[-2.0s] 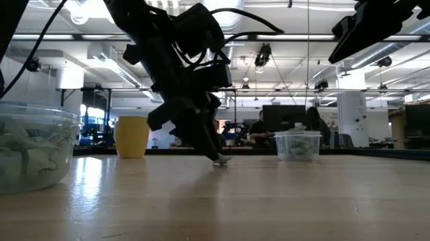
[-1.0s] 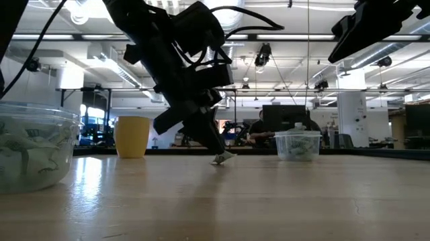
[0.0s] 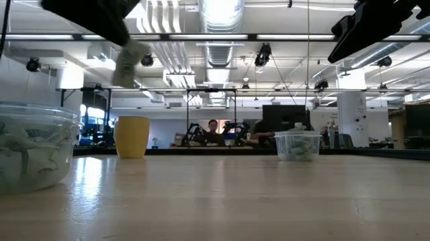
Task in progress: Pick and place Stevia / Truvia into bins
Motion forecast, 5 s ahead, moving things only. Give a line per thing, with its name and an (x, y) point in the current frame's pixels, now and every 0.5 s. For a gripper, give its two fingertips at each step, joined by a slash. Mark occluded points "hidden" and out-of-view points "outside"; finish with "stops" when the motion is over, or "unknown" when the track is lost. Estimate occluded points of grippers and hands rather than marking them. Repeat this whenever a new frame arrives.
white and green sweetener packet: (129, 64) (42, 53) (21, 99) (36, 122) (45, 129) stops
round clear plastic tub of packets: (28, 147) (28, 147) (32, 147) (38, 147) stops
robot's left gripper: (129, 45)/(129, 45) (38, 23)/(38, 23) (14, 67)/(14, 67) (27, 103)/(27, 103) (52, 103)/(39, 103) (55, 98)/(31, 99) outside outside outside outside outside
robot's right gripper: (334, 60)/(331, 61) (334, 60)/(331, 61) (332, 58)/(329, 59) (328, 56)/(326, 57) (328, 56)/(326, 57) (319, 42)/(317, 43) (309, 11)/(307, 13) outside outside outside (344, 9)/(342, 11)

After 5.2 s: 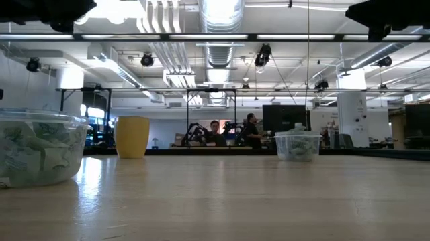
robot's left gripper: (101, 6)/(97, 2) (107, 36)/(104, 34) (109, 41)/(106, 39) (110, 44)/(107, 42) (110, 46)/(107, 44) (110, 47)/(107, 45) (110, 61)/(106, 60) (111, 71)/(107, 71) (98, 62)/(90, 61) (99, 66)/(91, 66) (104, 73)/(97, 71)
robot's right gripper: (347, 12)/(345, 14) (344, 29)/(343, 31) (347, 23)/(345, 25) (344, 37)/(342, 39) (347, 45)/(343, 47) (344, 54)/(341, 56) (341, 66)/(338, 67) (340, 75)/(337, 76) (342, 68)/(339, 69) stops

